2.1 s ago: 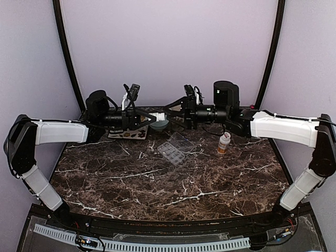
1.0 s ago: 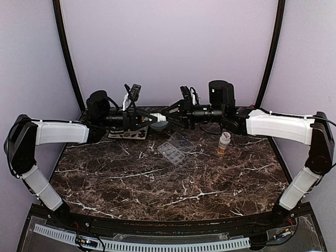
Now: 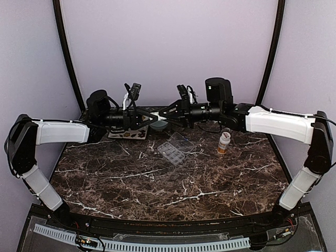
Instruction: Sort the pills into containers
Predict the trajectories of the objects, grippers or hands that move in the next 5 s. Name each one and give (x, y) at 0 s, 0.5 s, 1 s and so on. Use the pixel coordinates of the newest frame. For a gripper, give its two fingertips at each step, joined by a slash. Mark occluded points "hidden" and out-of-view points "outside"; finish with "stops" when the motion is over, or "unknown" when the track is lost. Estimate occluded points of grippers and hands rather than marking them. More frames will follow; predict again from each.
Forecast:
small white pill bottle: (158, 116) (158, 119) (159, 121) (159, 124) stops
small white bottle cap: (164, 117) (165, 119) (165, 121) (165, 123) (165, 123) (165, 123) (165, 123) (166, 123) (167, 123) (167, 123) (169, 123)
robot's left gripper: (158, 117)/(157, 119) (159, 119)/(158, 121) (159, 122)/(158, 124) stops
robot's right gripper: (159, 115)/(161, 118) (157, 117)/(160, 119) (158, 119)/(161, 121) (160, 120)/(163, 122) (160, 119)/(163, 122) (160, 119)/(163, 122) (162, 118)/(166, 122) (163, 120)/(167, 123) (164, 120)/(167, 122) (166, 120)/(168, 119) (170, 121)/(172, 119)

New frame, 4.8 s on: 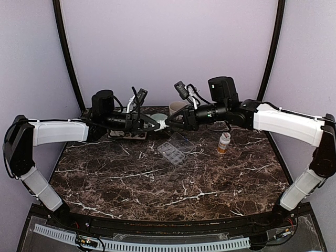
small white pill bottle: (161, 125) (160, 123) (159, 129) (159, 138) (161, 146) (161, 151) (163, 152) (164, 153) (165, 154) stops
robot's left gripper: (159, 125)/(158, 126) (158, 123)/(156, 124) (156, 130)/(156, 131) (157, 140)/(159, 141) (159, 148)/(162, 150) (160, 152)/(162, 154) (162, 152)/(164, 154) (162, 153)/(164, 155) (163, 154)/(166, 157) stops
robot's right gripper: (167, 122)/(169, 120) (171, 121)/(173, 120) (178, 120)/(181, 119) (188, 132)/(191, 131) (191, 133)/(194, 132) stops

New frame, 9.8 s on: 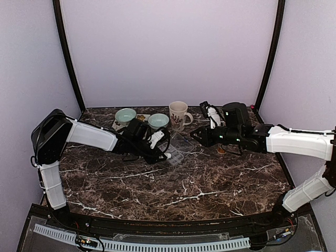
small white pill bottle: (165, 155) (165, 155) (166, 155) (167, 154) (167, 153) (167, 155) (167, 155) (167, 155) (167, 155) (166, 151) (166, 145)
robot's left gripper: (163, 155)/(166, 159) (163, 155)/(166, 158) (163, 154)/(166, 157) (163, 154)/(166, 158) (164, 153)/(167, 157) (164, 154)/(167, 158) (164, 155)/(167, 158) (164, 156)/(167, 159) (164, 156)/(167, 160) (164, 151)/(167, 155) (164, 144)/(167, 147)

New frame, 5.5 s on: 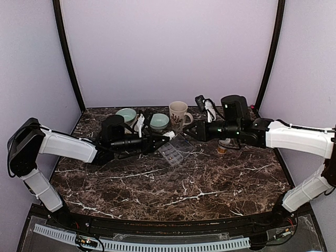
small white pill bottle: (167, 136) (165, 127) (167, 132) (167, 131) (167, 133) (167, 133) (167, 134) (166, 134) (165, 134) (165, 132) (165, 130)
small white bottle cap: (185, 132) (182, 128) (179, 125) (176, 130) (174, 132) (174, 132) (173, 132) (172, 132) (172, 132) (171, 130) (171, 129)
robot's left gripper: (166, 137)/(169, 139) (164, 128)/(165, 131) (165, 133)/(165, 135) (166, 132)/(166, 134) (167, 134)/(166, 136) (167, 134)/(166, 136) (167, 134)/(165, 136) (166, 135)/(164, 136) (166, 134)/(164, 135) (165, 132)/(164, 132) (166, 131)/(164, 132)
robot's right gripper: (184, 130)/(187, 130) (180, 125)/(183, 125) (177, 122)/(179, 122) (175, 128)/(177, 128) (174, 130)/(176, 130) (172, 129)/(175, 129) (171, 129)/(174, 129) (170, 130)/(173, 130) (170, 130)/(172, 129) (169, 127)/(172, 127) (169, 127)/(172, 126)

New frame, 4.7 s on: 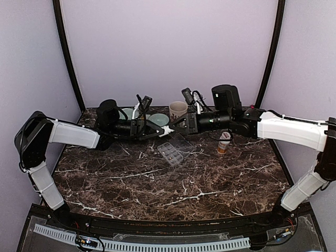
small white pill bottle: (164, 131) (165, 130) (165, 129) (165, 127) (163, 123) (162, 120) (163, 120) (162, 120) (163, 123) (164, 135) (163, 141)
small white bottle cap: (171, 129) (171, 128) (171, 127) (171, 125) (170, 122) (169, 118) (169, 119) (169, 118) (169, 121) (170, 133) (169, 139)
robot's left gripper: (165, 132)/(164, 132) (166, 131)/(164, 132) (166, 131)/(166, 132) (166, 128)/(166, 130) (165, 125)/(163, 125) (164, 120)/(162, 120) (166, 121)/(164, 122) (165, 121)/(163, 122) (163, 121)/(162, 123) (167, 141)/(168, 144) (165, 142)/(167, 147)
robot's right gripper: (169, 127)/(171, 127) (169, 126)/(172, 126) (169, 126)/(172, 127) (168, 124)/(171, 125) (167, 120)/(169, 120) (165, 115)/(168, 115) (165, 118)/(168, 118) (164, 119)/(167, 119) (162, 119)/(165, 120) (165, 135)/(169, 137) (164, 138)/(168, 140)

